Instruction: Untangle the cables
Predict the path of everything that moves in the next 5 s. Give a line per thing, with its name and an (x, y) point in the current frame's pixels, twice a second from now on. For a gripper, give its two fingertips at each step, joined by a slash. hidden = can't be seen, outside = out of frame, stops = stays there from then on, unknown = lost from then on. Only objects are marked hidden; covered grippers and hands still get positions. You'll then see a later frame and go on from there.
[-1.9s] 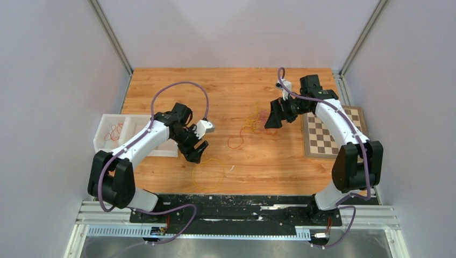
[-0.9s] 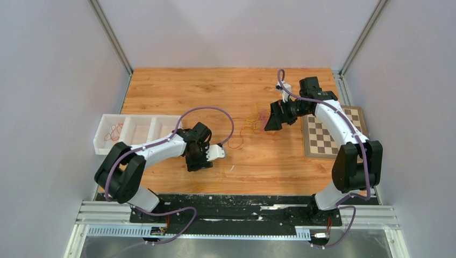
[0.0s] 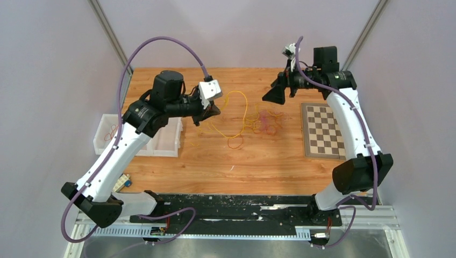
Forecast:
long yellow cable: (229, 116) (226, 125) (228, 123) (227, 118) (224, 112) (223, 112) (223, 114) (224, 115) (225, 114) (230, 121) (226, 121)
robot's left gripper: (221, 112)/(221, 112) (230, 113)/(230, 113) (237, 107)/(237, 107) (233, 92)/(233, 92) (231, 89)/(231, 89) (229, 93)/(229, 93) (232, 93)/(232, 93) (234, 99)/(234, 99) (228, 98)/(228, 98) (235, 112)/(235, 112) (227, 107)/(227, 107)
robot's right gripper: (262, 98)/(270, 86) (247, 109)/(252, 83) (223, 118)/(228, 96) (216, 117)/(223, 100) (224, 117)/(231, 98) (243, 96)/(254, 72) (232, 98)/(242, 73) (235, 97)/(248, 74) (238, 116)/(246, 90) (241, 121)/(246, 92) (236, 130)/(240, 99)

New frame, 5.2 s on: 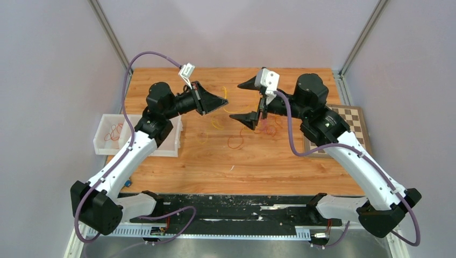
long yellow cable: (219, 115) (222, 114) (225, 114) (220, 117) (210, 111) (170, 107) (140, 119) (136, 135) stops
robot's left gripper: (228, 101)/(228, 101) (231, 98)/(231, 98) (232, 97)/(232, 97) (220, 96)/(220, 96) (210, 99)/(210, 99) (158, 96)/(158, 96) (122, 101)/(122, 101) (129, 125)/(129, 125) (128, 131)/(128, 131) (134, 128)/(142, 125) (124, 97)/(145, 96)
robot's right gripper: (230, 115)/(237, 86) (216, 111)/(222, 90) (219, 102)/(220, 99) (225, 106)/(226, 105) (222, 128)/(226, 105) (228, 126)/(234, 99) (232, 127)/(240, 101) (236, 131)/(244, 105) (237, 133)/(246, 108) (239, 130)/(249, 106) (258, 118)/(271, 100)

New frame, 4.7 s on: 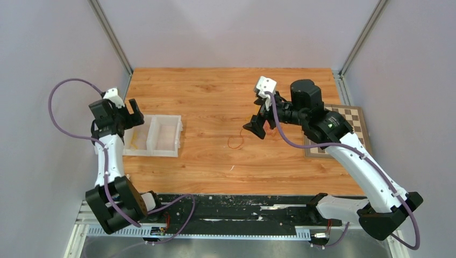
thin pink cable: (264, 120) (264, 120) (264, 120) (264, 120) (264, 123) (258, 128) (254, 132) (251, 134) (249, 134) (244, 128) (232, 115)
thin pink cable: (265, 123) (265, 123) (265, 123) (265, 123) (264, 124) (258, 130) (255, 134) (252, 135) (250, 135) (246, 134) (237, 133)
orange cable: (254, 131) (254, 131) (254, 131) (254, 131) (254, 131) (253, 135) (252, 139) (252, 141) (252, 142) (253, 143) (249, 148)
curly yellow cable: (255, 121) (255, 121) (255, 121) (255, 121) (255, 121) (252, 126) (251, 130) (252, 133) (252, 136) (252, 133) (247, 137)
robot's left gripper: (124, 120)/(142, 116) (160, 91)/(179, 98) (221, 127)/(229, 134) (229, 130)/(235, 134) (231, 130)/(236, 133) (234, 119)/(238, 124) (237, 123)/(240, 128) (243, 124)/(248, 130) (244, 128)/(244, 128) (237, 116)/(237, 116) (221, 62)/(221, 62)
robot's right gripper: (244, 126)/(254, 103) (265, 121)/(279, 107) (265, 130)/(275, 123) (265, 131)/(272, 126) (265, 134)/(266, 133) (259, 126)/(259, 125) (254, 127)/(255, 127) (250, 131)/(250, 131) (252, 134)/(252, 134) (263, 134)/(264, 133) (269, 142)/(269, 142)

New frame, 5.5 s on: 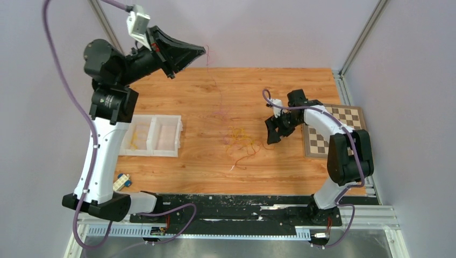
thin pink cable: (219, 102) (222, 105) (223, 101) (198, 59) (145, 53) (107, 58) (140, 93) (154, 104) (158, 112) (164, 127) (166, 134)
robot's left gripper: (204, 48)/(204, 48) (215, 60)/(215, 60) (217, 54)/(217, 54) (171, 9)/(171, 9) outside outside (86, 4)/(86, 4) (104, 23)/(104, 23) (129, 46)/(129, 46) (155, 87)/(155, 87) (152, 98)/(152, 98)
robot's right gripper: (268, 143)/(277, 136) (236, 111)/(242, 94) (217, 106)/(222, 100) (246, 132)/(247, 132) (256, 140)/(258, 138) (257, 142)/(259, 140) stops

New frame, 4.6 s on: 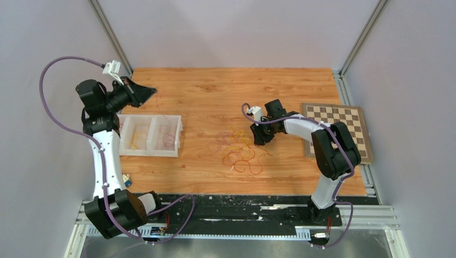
thin pink cable: (165, 129) (166, 134) (166, 137) stops
thin pink cable: (224, 140) (224, 140) (224, 140) (224, 140) (224, 140) (224, 141) (225, 139) (232, 129) (235, 101) (212, 48) (183, 51)
robot's left gripper: (156, 89)/(156, 89) (151, 99)/(151, 99) (168, 124)/(168, 124) (163, 128)/(170, 130) (175, 116)/(186, 123) (218, 130)/(226, 138) (236, 121)/(242, 128) (240, 108)/(240, 108) (236, 78)/(236, 78) (212, 26)/(212, 26) (170, 17)/(170, 17)
robot's right gripper: (255, 144)/(258, 141) (255, 144)/(257, 142) (255, 145)/(258, 142) (255, 147)/(258, 144) (255, 145)/(255, 144) (252, 142)/(252, 142) (249, 137)/(249, 137) (249, 129)/(250, 128) (236, 116)/(243, 105) (225, 130)/(229, 123) (230, 134)/(236, 128)

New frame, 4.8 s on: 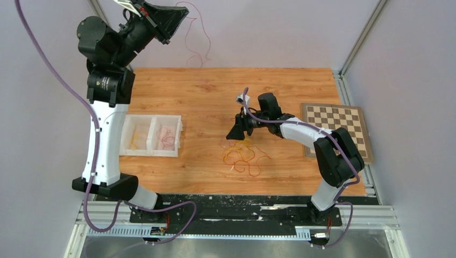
thin pink cable: (197, 36) (163, 73) (152, 121) (158, 130) (160, 133) (163, 132) (163, 132) (162, 134) (164, 135) stops
robot's left gripper: (187, 8)/(187, 8) (147, 47)/(147, 47) (135, 83)/(135, 83) (147, 100)/(147, 100) (150, 115)/(150, 115) (145, 135)/(145, 135) (139, 144)/(139, 144) (140, 149)/(140, 149) (148, 136)/(148, 136) (161, 132)/(161, 132) (149, 131)/(159, 123)
robot's right gripper: (227, 137)/(231, 131) (236, 128)/(245, 119) (241, 128)/(250, 117) (242, 132)/(251, 121) (243, 134)/(252, 123) (243, 135)/(252, 124) (243, 136)/(253, 125) stops

